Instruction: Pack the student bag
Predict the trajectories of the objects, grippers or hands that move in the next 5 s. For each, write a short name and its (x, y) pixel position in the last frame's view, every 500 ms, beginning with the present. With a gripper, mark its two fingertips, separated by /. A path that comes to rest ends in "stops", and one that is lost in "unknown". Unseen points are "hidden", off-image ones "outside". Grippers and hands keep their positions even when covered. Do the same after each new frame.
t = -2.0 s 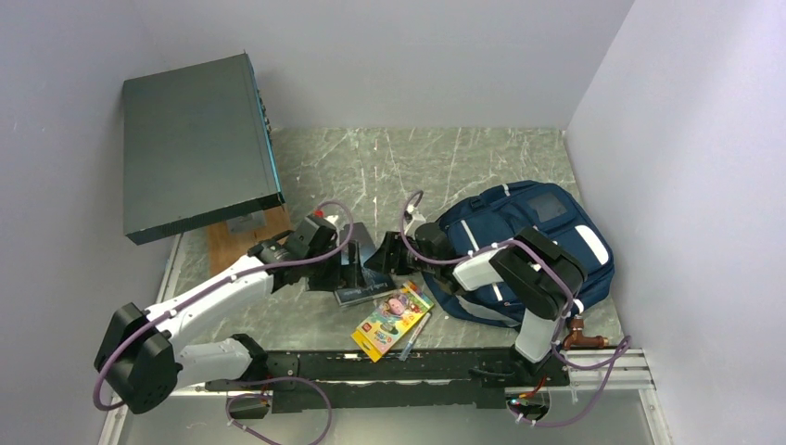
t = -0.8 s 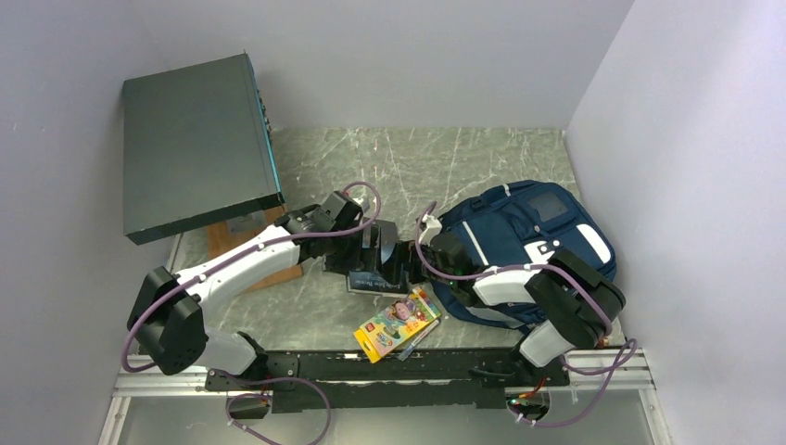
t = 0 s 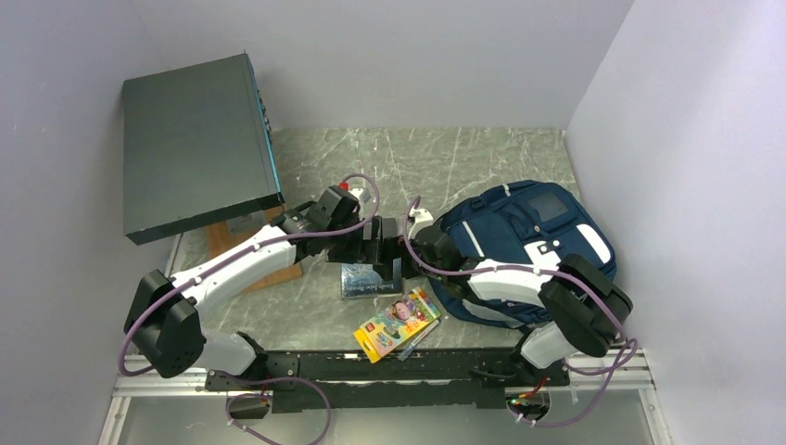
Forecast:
dark blue book: (371, 257) (371, 257) (371, 257) (380, 255) (391, 253) (401, 249) (401, 246) (403, 244) (408, 244) (413, 243) (417, 237)
navy blue backpack: (523, 253) (523, 253) (523, 253) (524, 253) (525, 253) (534, 250) (534, 249) (535, 248) stops
robot's left gripper: (355, 261)/(386, 262) (339, 272)/(368, 277) (329, 276)/(357, 278) (345, 272)/(370, 272) (370, 274)/(387, 274) (394, 263)/(410, 262) (410, 242)/(424, 243) (383, 239)/(406, 238) (367, 251)/(390, 245) (386, 250)/(400, 243) (399, 241)/(412, 234)
robot's right gripper: (373, 267)/(399, 260) (381, 271)/(390, 268) (382, 263)/(386, 262) (386, 264)/(389, 263) (391, 262)/(395, 262) (403, 262)/(428, 257) (418, 272)/(447, 261) (420, 271)/(439, 265) (413, 273)/(421, 271) (410, 275)/(428, 270) (404, 281)/(434, 265)

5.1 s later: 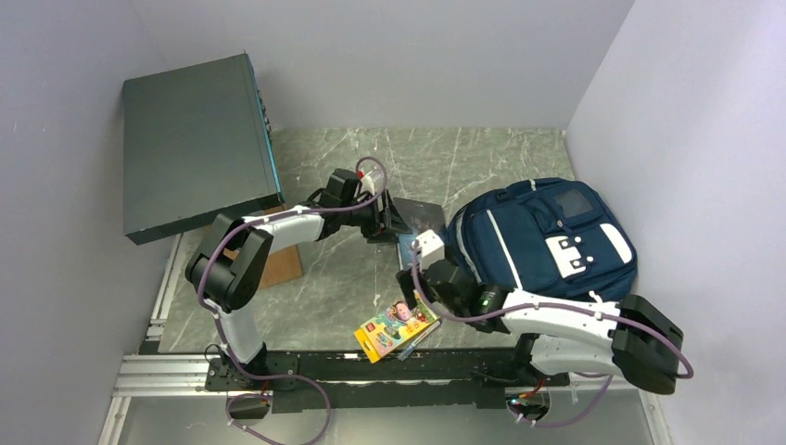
dark blue book: (418, 236) (421, 234) (425, 225) (411, 233) (395, 250) (387, 247) (385, 258) (374, 252) (352, 242) stops
robot's left gripper: (400, 240)/(413, 233) (404, 237)/(416, 230) (399, 224)/(416, 220) (336, 181)/(360, 204) (332, 223)/(356, 235) (341, 245)/(350, 249) (361, 266)/(359, 269) (351, 254)/(353, 257) (332, 250)/(337, 252) stops
robot's right gripper: (402, 285)/(431, 267) (408, 262)/(425, 253) (420, 252)/(425, 250) (431, 234)/(437, 233) (432, 246)/(434, 246) (435, 236)/(434, 235) (436, 244)/(435, 243) (434, 238)/(439, 237) (463, 245)/(484, 248) (467, 260)/(481, 257) (473, 263)/(475, 262)

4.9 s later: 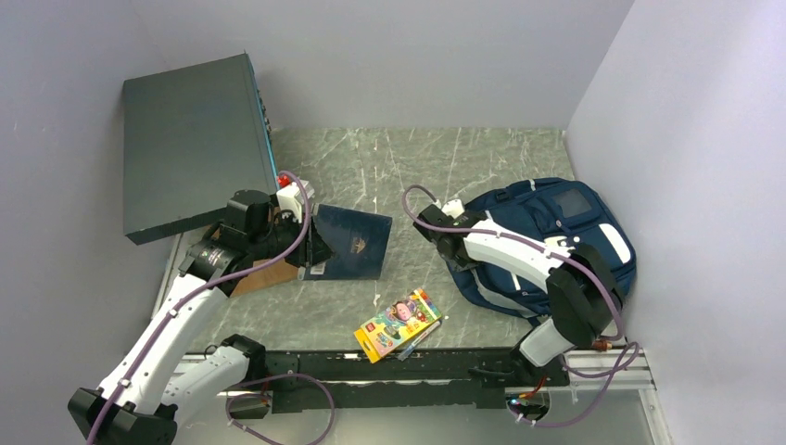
dark blue book: (349, 243) (350, 243) (357, 237) (374, 223) (400, 238) (422, 242) (458, 244) (470, 246) (472, 250) (473, 252) hidden
navy blue backpack: (542, 247) (501, 244) (468, 241) (462, 236) (458, 236) (455, 237) (453, 238) (453, 240) (453, 244) (453, 249) (452, 253)
robot's left gripper: (331, 251)/(336, 253) (332, 252)/(337, 253) (338, 252)/(342, 252) (360, 233)/(363, 231) (381, 245)/(387, 243) (403, 246)/(409, 245) (441, 242)/(446, 240) (464, 252)/(468, 250) (436, 264)/(460, 263) (377, 234)/(403, 253) (348, 226)/(377, 252)
robot's right gripper: (473, 264)/(477, 262) (463, 219)/(463, 219) (413, 198)/(413, 198) (421, 191)/(421, 191) (425, 195)/(425, 195) (428, 199)/(428, 199) (431, 202)/(431, 202) (435, 208)/(435, 208) (444, 216)/(444, 216) (450, 221)/(450, 221) (407, 257)/(428, 249)

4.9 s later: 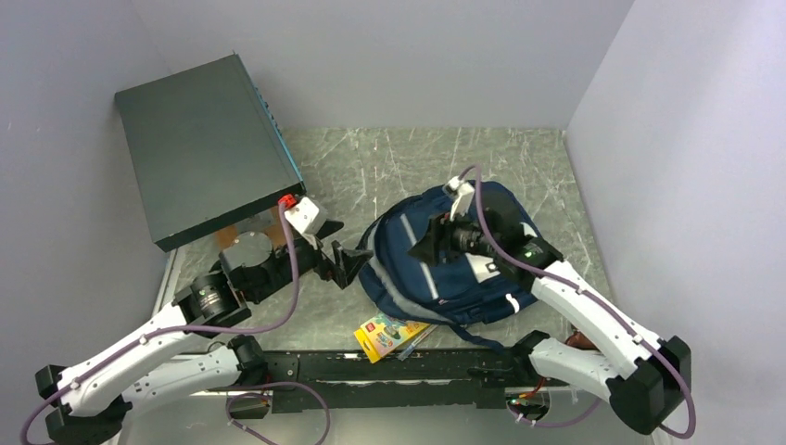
navy blue backpack: (452, 253) (456, 253) (460, 238) (462, 227) (461, 223) (459, 218) (456, 211) (454, 208) (450, 207) (446, 207) (443, 208)
robot's left gripper: (345, 224)/(373, 251) (389, 257)/(408, 282) (390, 271)/(409, 291) (414, 274)/(429, 299) (452, 281)/(455, 306) (450, 257)/(450, 257) (448, 223)/(448, 223) (444, 222)/(444, 222) (436, 219)/(436, 219) (433, 217)/(433, 217) (422, 216)/(422, 216)
robot's right gripper: (410, 251)/(426, 243) (475, 247)/(500, 263) (488, 229)/(510, 248) (488, 231)/(516, 245) (508, 241)/(532, 259) (494, 253)/(513, 268) (481, 266)/(499, 278) (468, 247)/(485, 247) (466, 247)/(482, 244) (466, 248)/(469, 247) (450, 256)/(450, 256)

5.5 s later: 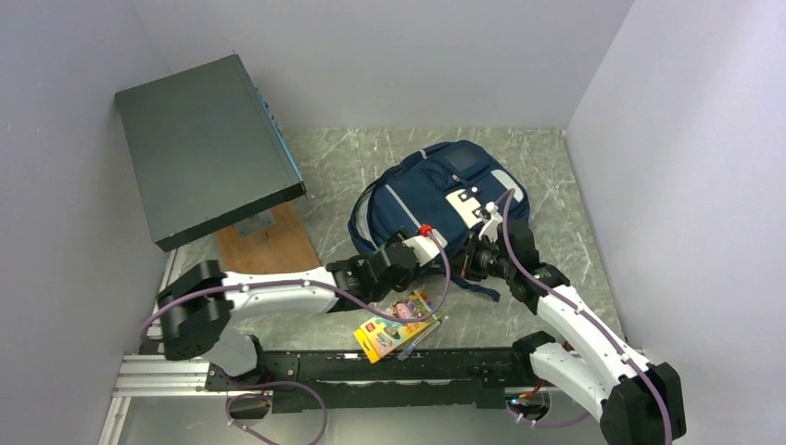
robot's left gripper: (400, 244)/(414, 260) (394, 253)/(415, 276) (403, 265)/(420, 285) (410, 274)/(426, 295) (417, 283)/(432, 302) (448, 272)/(462, 285) (449, 272)/(460, 279) (461, 258)/(475, 264) (456, 255)/(473, 261) (460, 251)/(463, 252) (426, 264)/(426, 264)
robot's right gripper: (441, 266)/(441, 266) (434, 263)/(434, 263) (448, 252)/(463, 261) (472, 259)/(486, 280) (464, 257)/(465, 260) (465, 254)/(465, 254) (465, 250)/(465, 251) (469, 245)/(469, 246) (471, 243)/(471, 244) (472, 242)/(472, 243) (482, 253)/(482, 253)

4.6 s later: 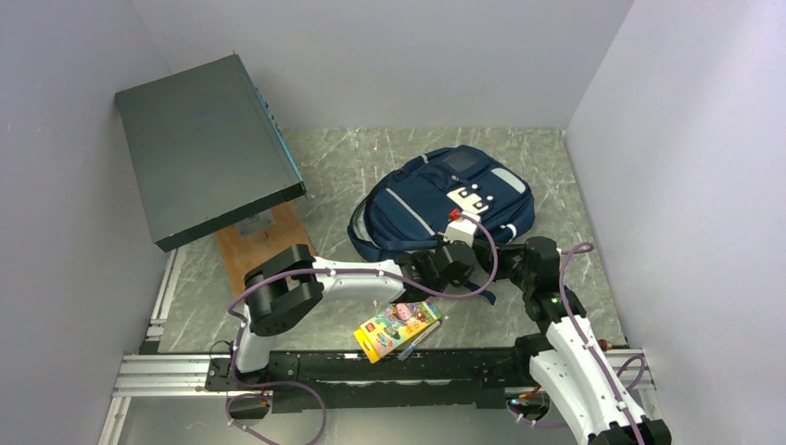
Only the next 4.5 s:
robot's left gripper: (461, 252)/(461, 252) (401, 266)/(401, 266) (431, 275)/(445, 289) (431, 265)/(446, 279) (418, 268)/(433, 279) (431, 279)/(442, 292) (435, 289)/(449, 299) (436, 278)/(455, 285) (432, 272)/(455, 279) (425, 266)/(440, 270)
robot's right gripper: (472, 243)/(472, 244) (491, 256)/(491, 257) (473, 252)/(473, 252) (450, 251)/(461, 263) (476, 251)/(492, 276) (473, 268)/(482, 283) (472, 265)/(472, 265) (466, 256)/(466, 256) stops

